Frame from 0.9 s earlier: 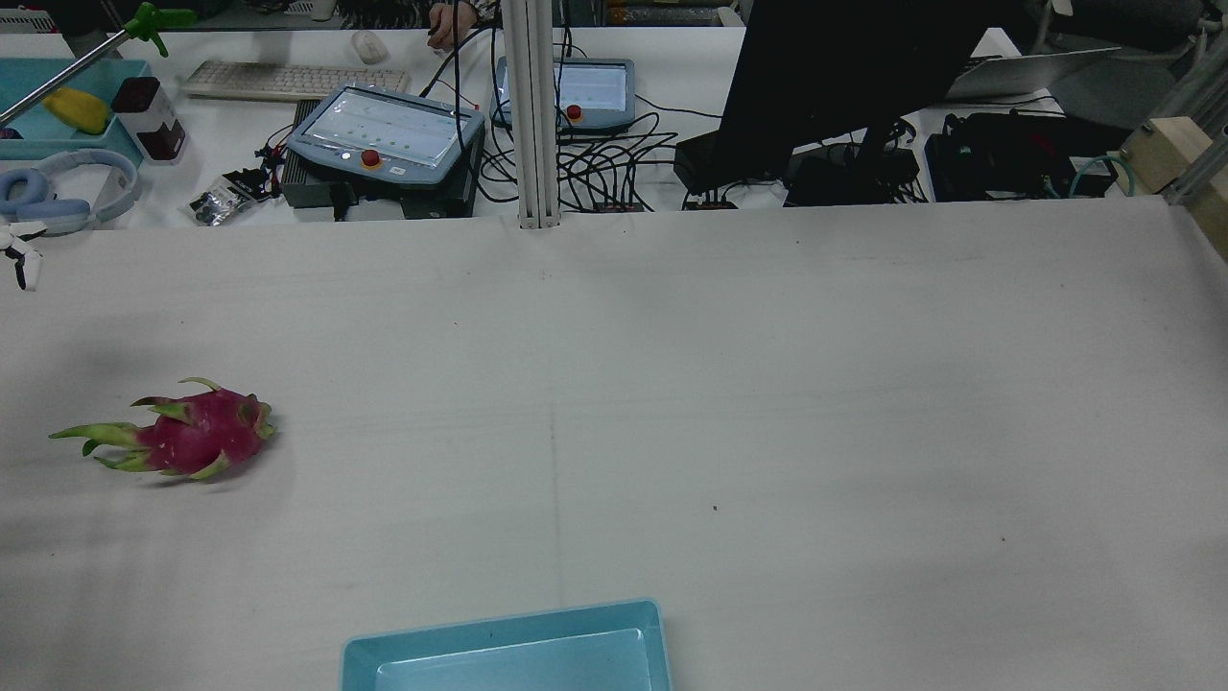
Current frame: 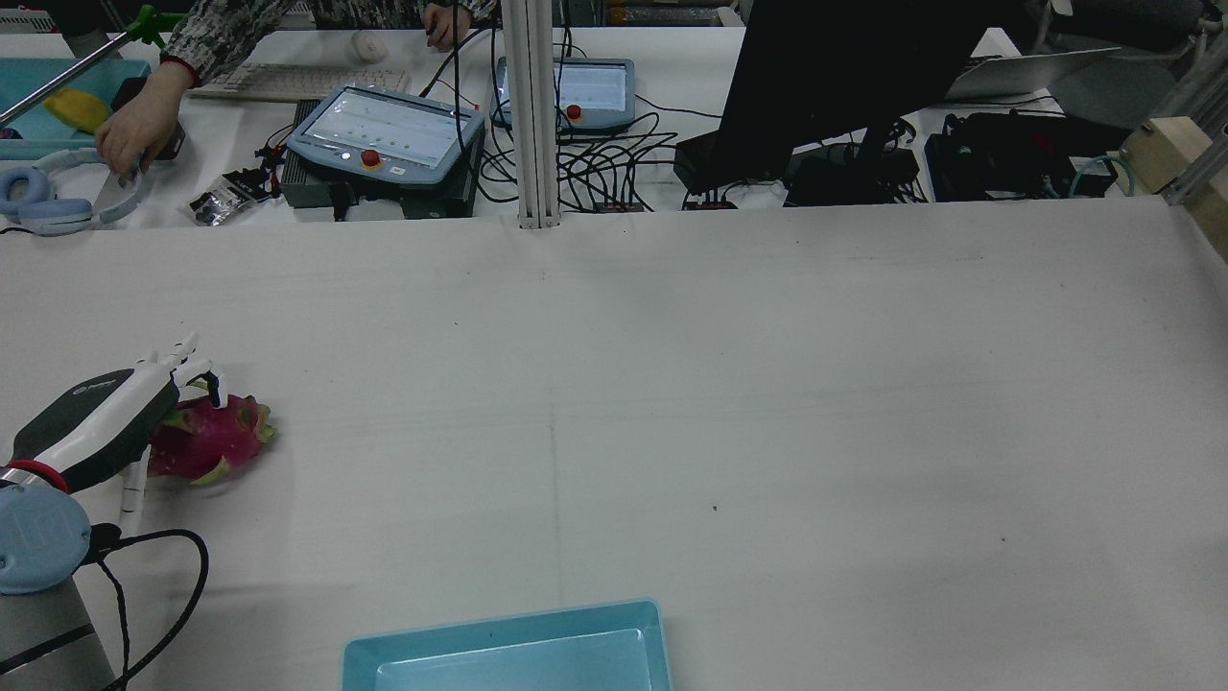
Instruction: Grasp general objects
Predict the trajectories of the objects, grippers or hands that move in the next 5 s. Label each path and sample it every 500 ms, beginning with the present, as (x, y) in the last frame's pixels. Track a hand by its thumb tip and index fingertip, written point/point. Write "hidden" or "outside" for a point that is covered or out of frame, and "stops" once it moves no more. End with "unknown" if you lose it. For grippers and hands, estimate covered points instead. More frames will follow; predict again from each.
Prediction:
pink dragon fruit: (190, 434) (199, 434) (198, 436) (195, 440) (190, 444) (183, 448) (175, 453) (199, 435) (232, 400) (305, 404) (414, 491)
light blue headphones: (59, 194) (81, 118) (428, 64) (661, 59) (699, 94) stops
white and black robot hand: (129, 534)/(219, 405) (165, 520)/(255, 398) (163, 516)/(254, 401) (160, 514)/(250, 405) (156, 513)/(244, 408) (151, 512)/(237, 413) (146, 511)/(227, 421) (151, 495)/(249, 402) (157, 461)/(282, 366) (210, 463)/(355, 372) (313, 535)/(470, 469)
human hand on the left: (146, 167)/(125, 184) (113, 56)/(84, 69) outside outside (656, 59)/(668, 75) outside outside outside outside outside outside

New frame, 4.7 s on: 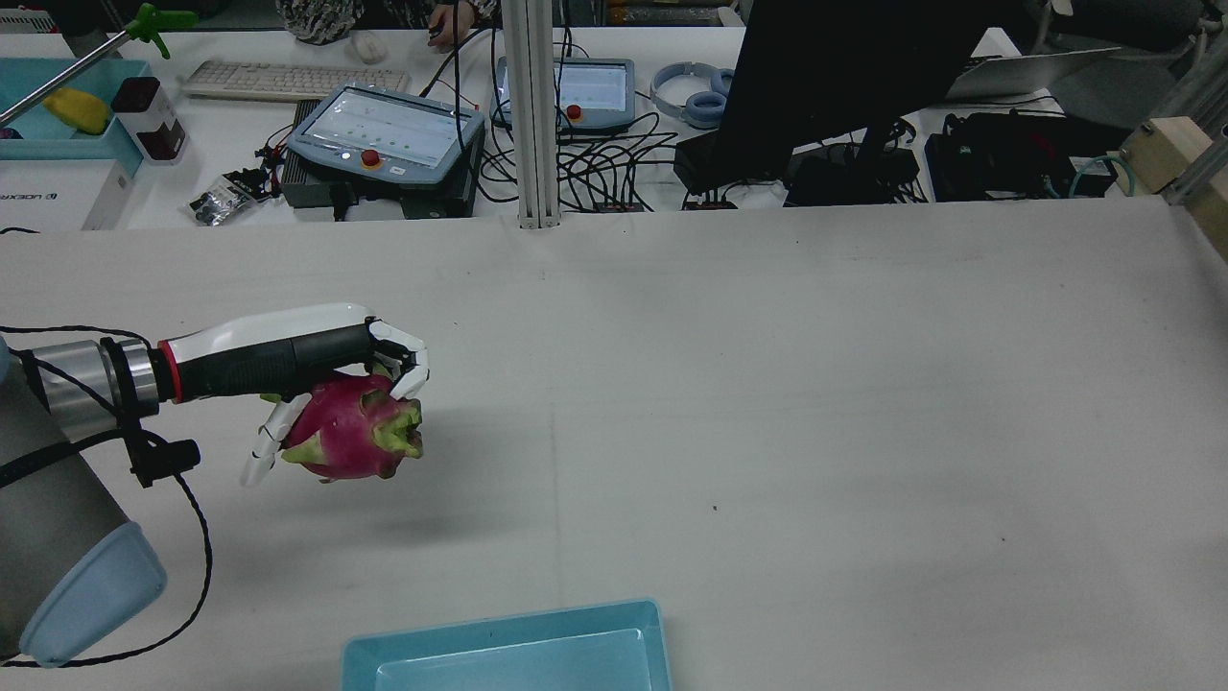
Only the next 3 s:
pink dragon fruit: (347, 426) (461, 536) (576, 646) (582, 686) (555, 687) hidden hidden
white and black robot hand: (248, 484)/(397, 395) (359, 572)/(522, 521) (471, 660)/(647, 647) (485, 689)/(659, 689) (407, 650)/(603, 597) (272, 516)/(496, 387) (109, 266)/(286, 149)

